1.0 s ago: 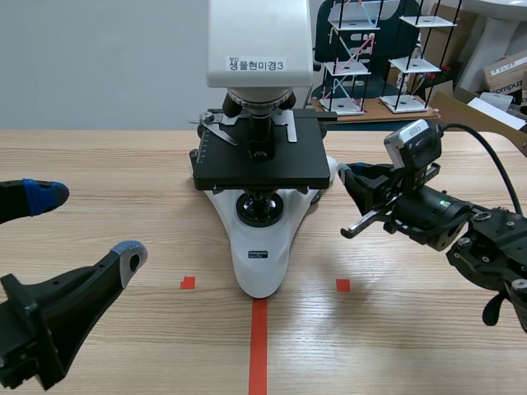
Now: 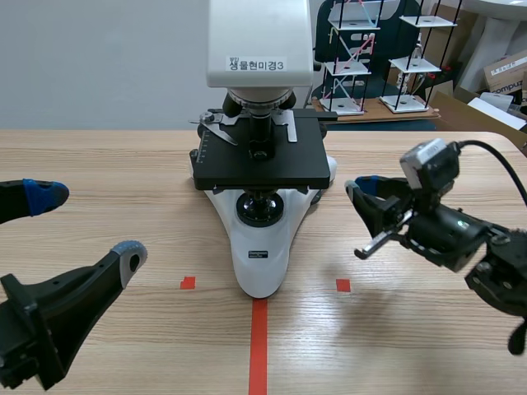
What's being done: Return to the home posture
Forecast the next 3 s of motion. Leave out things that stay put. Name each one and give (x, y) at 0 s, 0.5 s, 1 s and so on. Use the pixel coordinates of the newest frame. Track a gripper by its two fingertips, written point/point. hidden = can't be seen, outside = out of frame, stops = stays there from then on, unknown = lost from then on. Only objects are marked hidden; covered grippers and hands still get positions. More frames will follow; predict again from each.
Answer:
right gripper: (348, 184)/(358, 182) (408, 263)/(475, 214) (422, 216)/(502, 156) (425, 220)/(504, 164) stops

